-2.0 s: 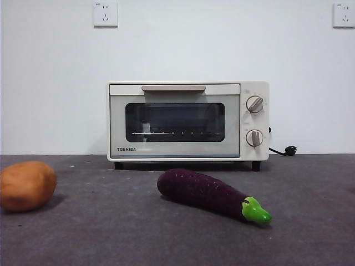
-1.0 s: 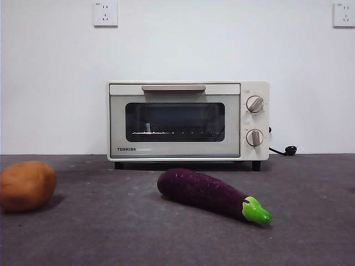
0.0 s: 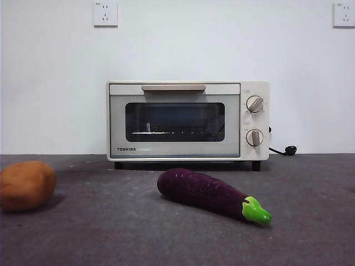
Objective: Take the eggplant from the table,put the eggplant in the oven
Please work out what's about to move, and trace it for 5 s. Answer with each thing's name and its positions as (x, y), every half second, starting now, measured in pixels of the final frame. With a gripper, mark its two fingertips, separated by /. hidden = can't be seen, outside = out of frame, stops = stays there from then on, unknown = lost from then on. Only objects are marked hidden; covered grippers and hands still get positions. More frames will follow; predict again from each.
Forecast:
left gripper: outside outside outside outside (130, 21)/(132, 19) (147, 56)/(149, 54) (158, 80)/(160, 77) (159, 84)/(161, 82) (159, 85)/(161, 83) (168, 86)/(171, 84) (187, 93)/(190, 90)

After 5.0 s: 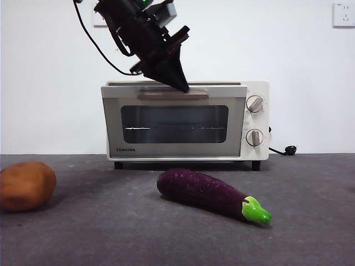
purple eggplant: (209, 194) (209, 194) (209, 194) (209, 194) (209, 194) (209, 194) (209, 194) (209, 194) (209, 194) (209, 194) (198, 145)
oven door with glass window: (174, 122) (174, 133) (174, 159) stops
left gripper: (186, 93)/(189, 90) (195, 105)/(199, 102) (199, 106)/(202, 104) (181, 73)/(184, 71) outside outside outside outside outside outside outside
right gripper: outside outside outside outside outside outside (216, 27)/(265, 56) (212, 138)/(263, 151) (209, 199)/(256, 201) (222, 210)/(245, 206) (215, 160)/(230, 155)

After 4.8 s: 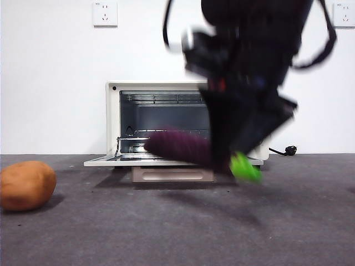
purple eggplant: (199, 154) (196, 130) (193, 108) (200, 115) (204, 124) (205, 127) stops
right gripper: (219, 170)/(234, 164) (209, 143)/(224, 139) (200, 117)/(214, 116) (205, 123)/(218, 123) (204, 125)/(226, 129) (203, 106)/(234, 111) (212, 49)/(247, 60) outside outside outside outside

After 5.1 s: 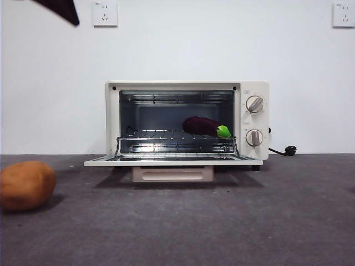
purple eggplant: (205, 127) (205, 127) (205, 127) (205, 127) (205, 127) (205, 127) (206, 126) (205, 122) (204, 120) (203, 119) (202, 122)
oven door with glass window: (174, 161) (174, 161) (174, 161) (174, 161) (174, 161) (174, 161) (175, 159) (175, 147) (175, 135) (175, 125) (175, 121)
left gripper: (76, 25)/(79, 23) (79, 81)/(82, 79) (71, 147)/(75, 144) (78, 155)/(81, 152) (84, 172)/(88, 168) (89, 183)/(93, 179) (94, 176)/(98, 172) (100, 158)/(103, 154) (106, 140)/(108, 136) (112, 115)/(113, 111) (115, 104)/(116, 100)

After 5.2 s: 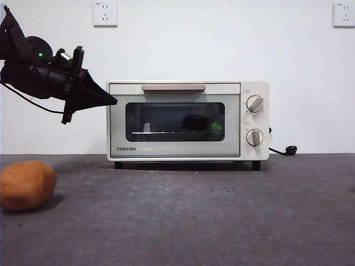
left gripper: (116, 104)/(117, 100) (115, 102)/(116, 98) (105, 44)/(106, 40) outside outside outside outside outside outside outside outside

